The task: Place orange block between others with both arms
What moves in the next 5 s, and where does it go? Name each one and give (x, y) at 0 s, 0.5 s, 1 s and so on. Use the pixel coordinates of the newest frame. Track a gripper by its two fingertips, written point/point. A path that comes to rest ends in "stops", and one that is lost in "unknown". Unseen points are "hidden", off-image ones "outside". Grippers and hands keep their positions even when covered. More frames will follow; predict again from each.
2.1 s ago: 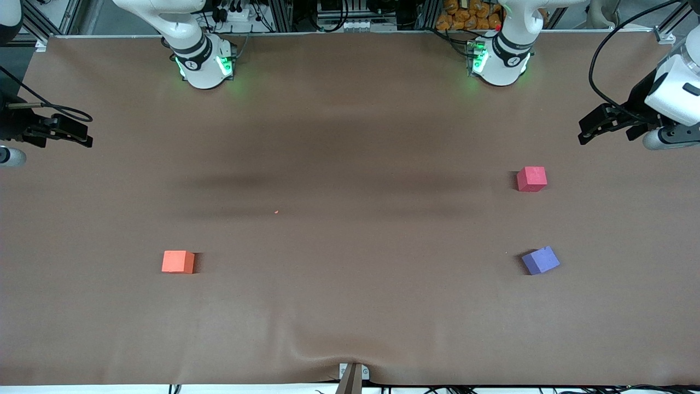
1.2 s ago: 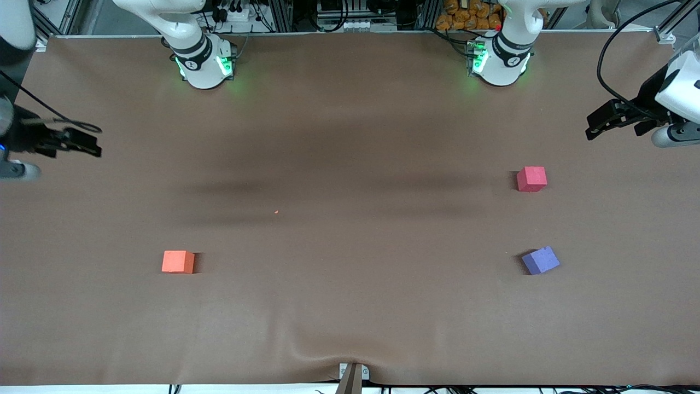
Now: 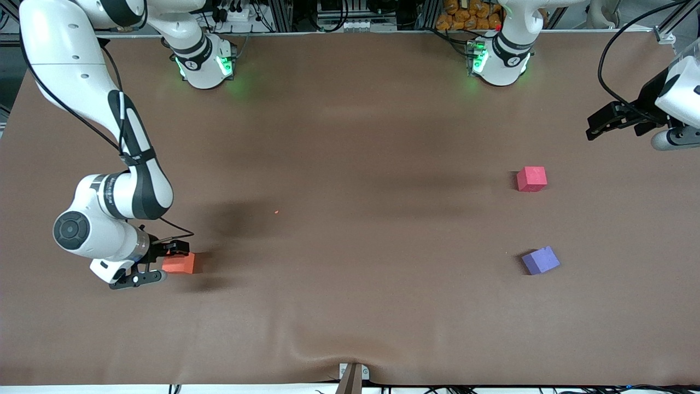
orange block: (178, 262) (173, 263) (248, 245) (342, 196) (347, 204) stops
robot's left gripper: (590, 137)/(634, 132) (591, 140)/(635, 135) (592, 143)/(636, 138) (589, 148)/(632, 143) (584, 152)/(627, 148) (584, 153)/(627, 148) (578, 152)/(622, 148) (514, 167)/(554, 162) (397, 183)/(433, 177) (333, 203)/(364, 202) (330, 211)/(359, 210)
robot's right gripper: (155, 259)/(185, 253) (162, 263)/(182, 259) (232, 244)/(250, 243) (339, 191)/(357, 190) (335, 205)/(359, 206) (284, 210)/(317, 212) (164, 210)/(202, 208) (95, 174)/(137, 172) (51, 141)/(99, 137) (37, 137)/(85, 133) (40, 137)/(87, 133)

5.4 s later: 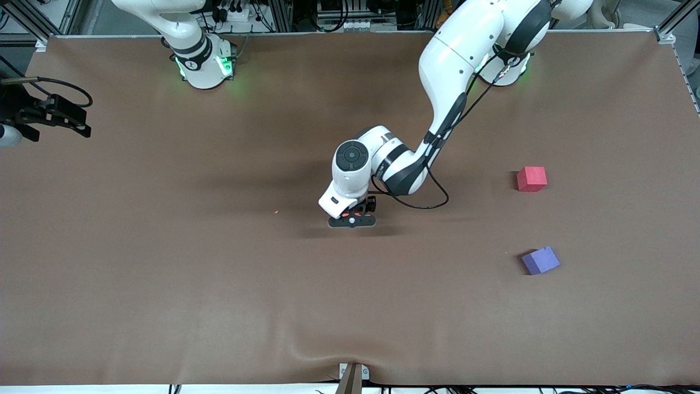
orange block: (347, 208) (353, 210) (414, 231) (485, 224) (532, 221) stops
robot's left gripper: (335, 213)/(361, 212) (345, 214)/(363, 213) (396, 234)/(417, 231) (479, 231)/(503, 230) (525, 226)/(546, 227) (529, 222)/(549, 223) (528, 224)/(547, 225) (527, 225)/(546, 226) (520, 226)/(550, 228) (530, 224)/(563, 226) (549, 215)/(588, 218)
robot's right gripper: (40, 137)/(88, 133) (42, 137)/(90, 133) (46, 137)/(93, 133) (46, 137)/(93, 133) (46, 137)/(93, 133) (48, 138)/(95, 133) (49, 138)/(96, 133) stops

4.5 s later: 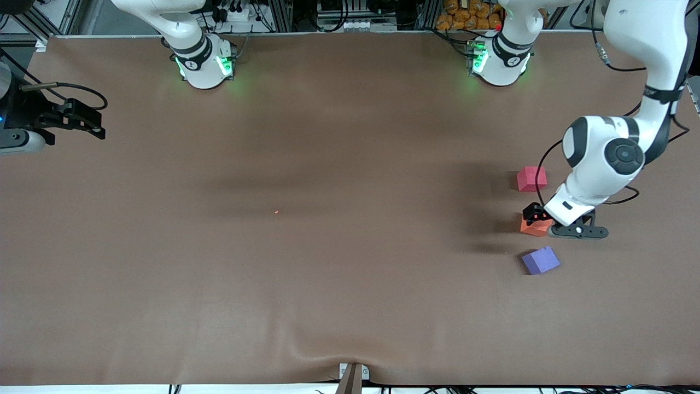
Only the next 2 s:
robot's left gripper: (529, 224)/(561, 226) (547, 216)/(585, 219) (582, 192)/(630, 195) (601, 147)/(653, 149) (602, 126)/(653, 128)

